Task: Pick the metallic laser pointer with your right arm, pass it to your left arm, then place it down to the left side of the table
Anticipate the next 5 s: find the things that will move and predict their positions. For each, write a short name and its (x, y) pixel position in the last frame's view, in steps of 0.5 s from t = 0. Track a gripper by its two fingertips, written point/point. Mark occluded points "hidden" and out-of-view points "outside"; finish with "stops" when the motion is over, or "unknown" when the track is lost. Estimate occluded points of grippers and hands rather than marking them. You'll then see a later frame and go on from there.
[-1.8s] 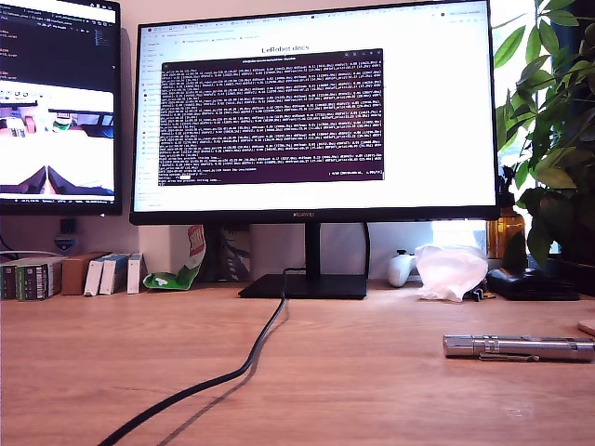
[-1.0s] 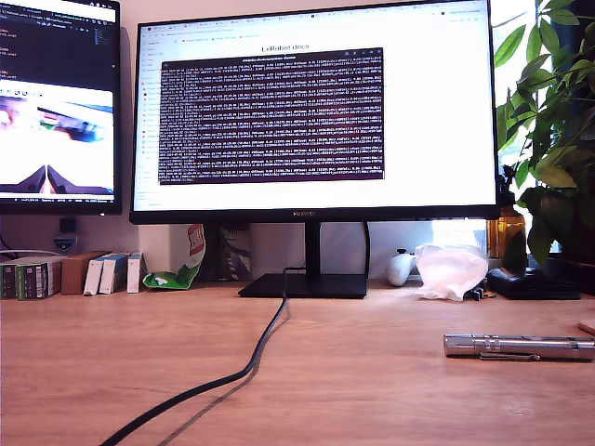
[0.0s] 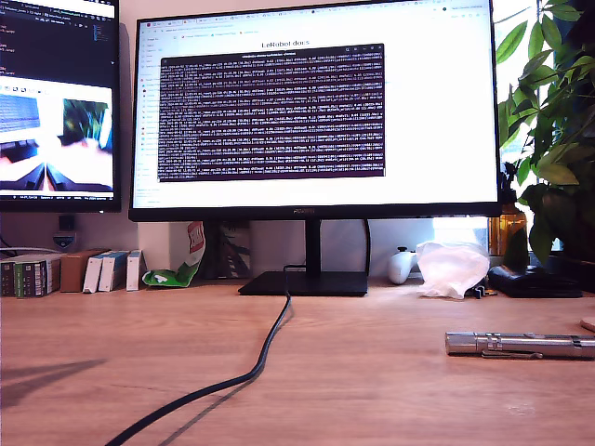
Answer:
metallic laser pointer: (525, 346) (525, 346) (525, 346) (525, 346) (525, 346) (515, 341) (465, 314) (329, 205) (199, 73) (141, 15) (120, 1)
left gripper: outside outside (21, 49)/(20, 55) (21, 49)/(20, 55) (20, 51)/(18, 57) (19, 52)/(17, 57) (20, 49)/(18, 57) (35, 34)/(30, 39) (67, 16)/(56, 10) (103, 4)/(83, 2) (113, 0)/(99, 0)
right gripper: outside outside (542, 283)/(555, 293) (554, 307)/(571, 322) (549, 328)/(566, 344) (542, 336)/(552, 350) (496, 317)/(500, 328) (359, 213)/(360, 221) (220, 89)/(218, 91) (153, 30)/(147, 27) (131, 14)/(123, 9)

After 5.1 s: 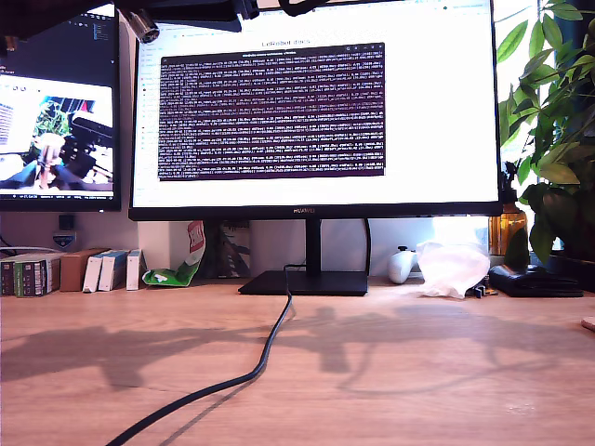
metallic laser pointer: (117, 1) (112, 0) (80, 109) (41, 193) (10, 239) (3, 288) (0, 326) (15, 339) (23, 346) stops
left gripper: (113, 0)/(102, 0) (112, 0)/(100, 0) (94, 113)/(87, 116) (56, 210)/(52, 214) (10, 259)/(6, 263) outside outside (0, 321)/(0, 336) (16, 289)/(24, 295) (78, 144)/(75, 149) (79, 82)/(73, 87)
right gripper: (128, 13)/(120, 7) (142, 34)/(122, 26) (222, 41)/(212, 37) (271, 45)/(266, 44) outside outside outside outside outside (430, 10)/(426, 7) (543, 22)/(539, 19)

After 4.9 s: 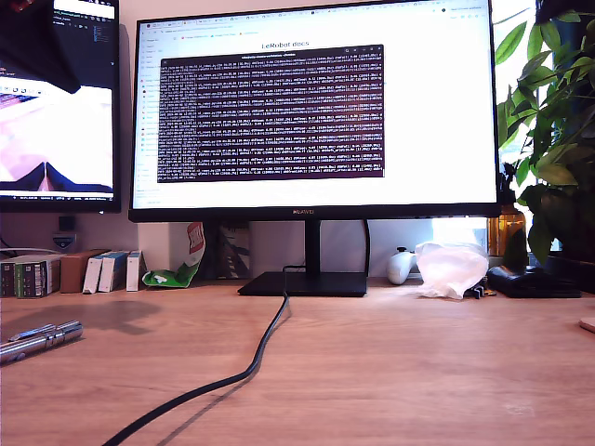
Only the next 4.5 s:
left gripper: (80, 87)/(74, 93) (73, 59)/(69, 63) outside outside outside outside outside outside outside outside

